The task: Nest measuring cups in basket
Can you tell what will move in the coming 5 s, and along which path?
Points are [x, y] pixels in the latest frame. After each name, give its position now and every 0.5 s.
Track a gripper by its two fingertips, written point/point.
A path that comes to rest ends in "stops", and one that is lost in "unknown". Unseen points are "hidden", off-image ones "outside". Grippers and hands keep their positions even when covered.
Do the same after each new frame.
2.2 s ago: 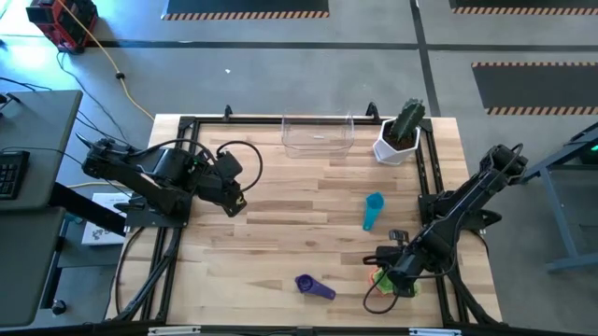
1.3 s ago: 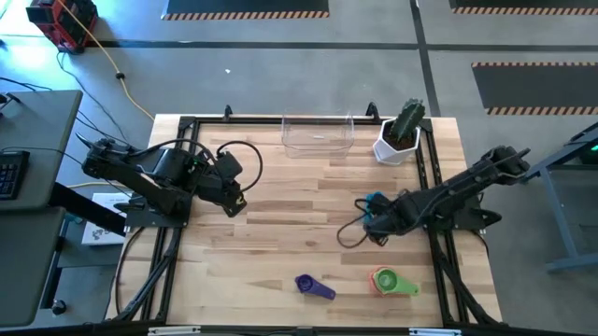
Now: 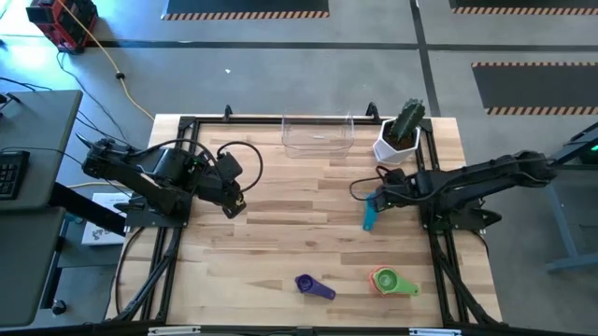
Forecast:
teal measuring cup: [373, 209] [372, 211] [371, 213] [373, 222] [386, 258] [396, 286] stops
robot's right gripper: [383, 199]/[389, 198] [378, 202]/[385, 200] [381, 202]/[382, 202] [372, 205]/[372, 205] [382, 247]/[382, 247] [390, 273]/[390, 273] [389, 274]/[389, 272] [387, 275]/[386, 270] [388, 303]/[389, 300] [390, 313]/[391, 309] [394, 307]/[396, 304]

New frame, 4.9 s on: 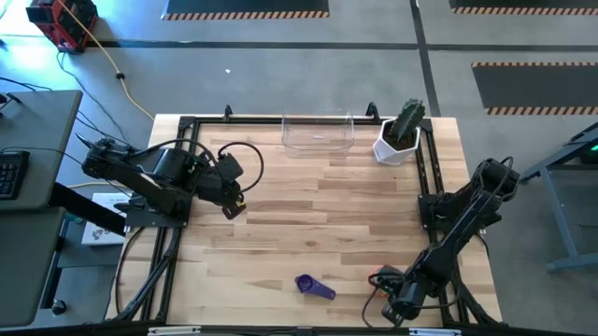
robot's left gripper: [235, 180]/[239, 187] [235, 180]/[239, 187] [235, 180]/[239, 187] [235, 180]/[239, 187] [237, 181]/[242, 187] [239, 176]/[244, 182] [242, 174]/[247, 180] [245, 174]/[250, 180] [245, 175]/[250, 181] [244, 169]/[250, 175] [244, 166]/[250, 171]
robot's right gripper: [394, 309]/[396, 305] [396, 304]/[398, 301] [398, 303]/[398, 303] [399, 305]/[399, 305] [406, 299]/[406, 299] [399, 307]/[399, 307] [369, 286]/[369, 286] [343, 263]/[343, 262] [307, 249]/[309, 245] [299, 261]/[300, 255] [303, 272]/[304, 266]

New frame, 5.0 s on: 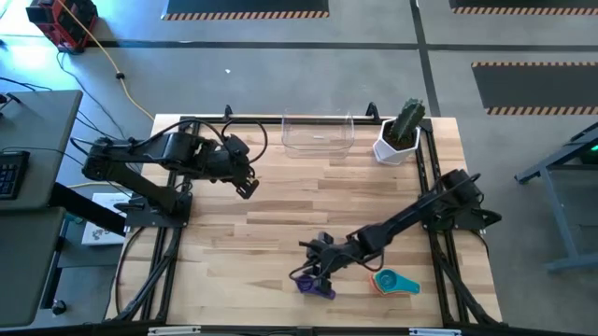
purple measuring cup: [314, 287] [314, 287] [314, 286] [315, 285] [315, 284] [342, 282] [369, 280] [392, 279] stops
robot's right gripper: [303, 272]/[304, 266] [304, 278]/[304, 272] [306, 280]/[306, 275] [308, 278]/[308, 276] [305, 276]/[305, 275] [318, 265]/[318, 265] [357, 256]/[357, 256] [388, 268]/[388, 268] [391, 271]/[391, 271] stops

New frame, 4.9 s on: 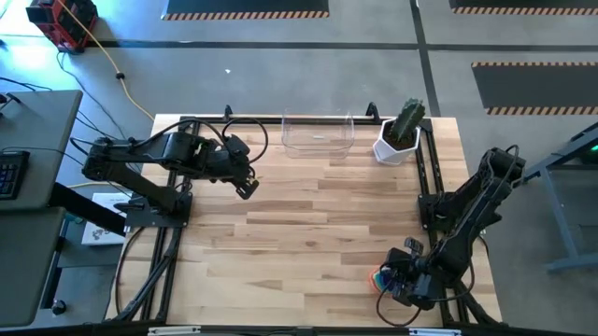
teal measuring cup: [394, 282] [394, 282] [394, 282] [394, 282] [394, 282] [394, 282] [393, 280] [382, 269] [365, 253] [344, 238] [332, 225]
purple measuring cup: [396, 280] [394, 281] [395, 281] [395, 281] [395, 281] [395, 281] [394, 279] [383, 268] [366, 253] [345, 237] [332, 224]
green measuring cup: [394, 283] [394, 283] [394, 283] [394, 283] [394, 283] [394, 283] [392, 281] [381, 270] [364, 254] [344, 239] [332, 226]
orange-red measuring cup: [391, 284] [391, 284] [391, 284] [391, 284] [391, 284] [391, 284] [390, 282] [378, 271] [362, 255] [342, 240] [330, 228]
robot's right gripper: [389, 274]/[390, 273] [387, 274]/[389, 269] [388, 299]/[390, 294] [394, 317]/[397, 314] [398, 309]/[401, 307] [397, 298]/[398, 297] [398, 295]/[399, 294] [388, 277]/[389, 277] [371, 259]/[371, 259] [351, 240]/[351, 240] [336, 237]/[336, 237]

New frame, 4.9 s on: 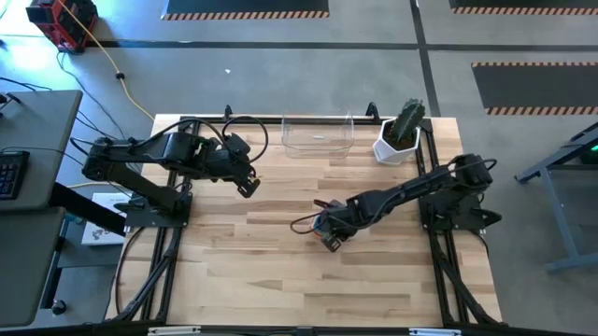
robot's right gripper: [336, 235]/[336, 235] [336, 234]/[336, 234] [332, 225]/[334, 221] [332, 222]/[333, 206] [338, 226]/[336, 210] [340, 229]/[338, 213] [345, 230]/[343, 214] [344, 229]/[343, 214] [344, 226]/[343, 218] stops

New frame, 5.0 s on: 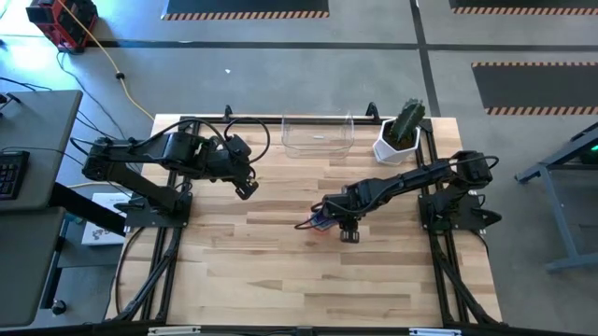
teal measuring cup: [329, 218] [321, 200] [316, 155] [319, 108] [316, 127] [315, 133] stops
purple measuring cup: [330, 217] [323, 199] [320, 154] [323, 108] [319, 126] [317, 132] stops
green measuring cup: [329, 220] [320, 202] [314, 156] [316, 109] [315, 128] [314, 135] stops
orange-red measuring cup: [328, 222] [319, 203] [311, 158] [313, 110] [312, 130] [312, 137] stops
robot's left gripper: [245, 164]/[250, 170] [245, 162]/[250, 168] [244, 154]/[249, 159] [243, 134]/[249, 139] [240, 118]/[246, 123] [237, 110]/[243, 114] [237, 109]/[243, 114] [237, 109]/[243, 114] [237, 109]/[243, 114] [244, 124]/[249, 130] [242, 141]/[246, 146]
robot's right gripper: [342, 225]/[342, 218] [334, 217]/[336, 211] [320, 166]/[323, 160] [325, 120]/[329, 115] [323, 141]/[326, 136] [322, 143]/[325, 138] [325, 145]/[328, 140] [323, 148]/[329, 139] [320, 137]/[327, 127] [309, 145]/[313, 137] [310, 131]/[315, 119]

